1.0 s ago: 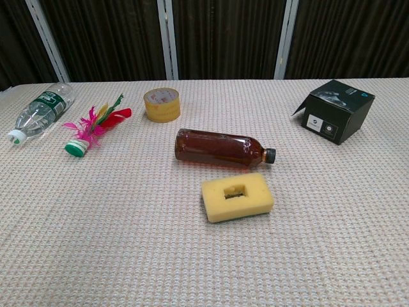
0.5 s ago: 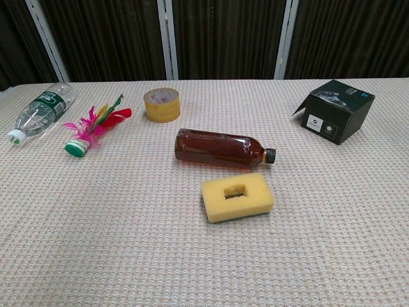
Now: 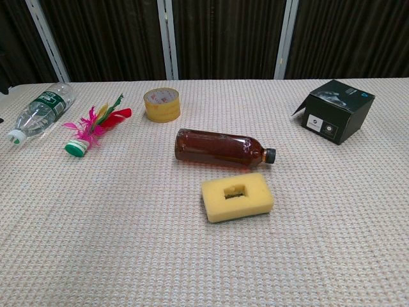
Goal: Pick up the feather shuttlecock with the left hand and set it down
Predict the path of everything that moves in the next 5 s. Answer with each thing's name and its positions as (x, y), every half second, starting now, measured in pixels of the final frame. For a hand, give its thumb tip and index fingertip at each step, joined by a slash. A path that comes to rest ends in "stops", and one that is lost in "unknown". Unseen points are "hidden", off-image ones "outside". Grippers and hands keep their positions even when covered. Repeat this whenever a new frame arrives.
colorful feather shuttlecock: (96, 128) (96, 128) (96, 128) (96, 128) (99, 128) (114, 128) (123, 131) (131, 143) (131, 143) (131, 143) (133, 137)
left robot hand: (3, 121)/(7, 93) (31, 120)/(31, 98) (71, 120)/(71, 98) (86, 126)/(88, 104) (88, 127)/(96, 100) (103, 130)/(118, 97) (117, 130)/(131, 101) (134, 131)/(142, 104) (130, 139)/(132, 116) (152, 157)/(143, 127) (161, 140)/(148, 118)

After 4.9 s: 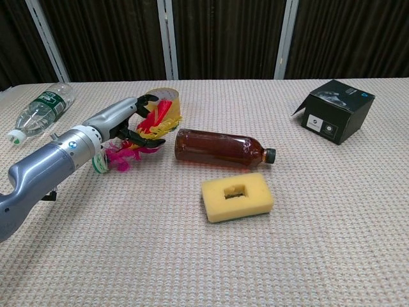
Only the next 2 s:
colorful feather shuttlecock: (136, 138) (120, 133) (99, 139) (93, 136) (92, 135)
left robot hand: (165, 141)/(152, 118) (144, 133)/(132, 117) (101, 145)/(97, 124) (48, 142)/(36, 110) outside

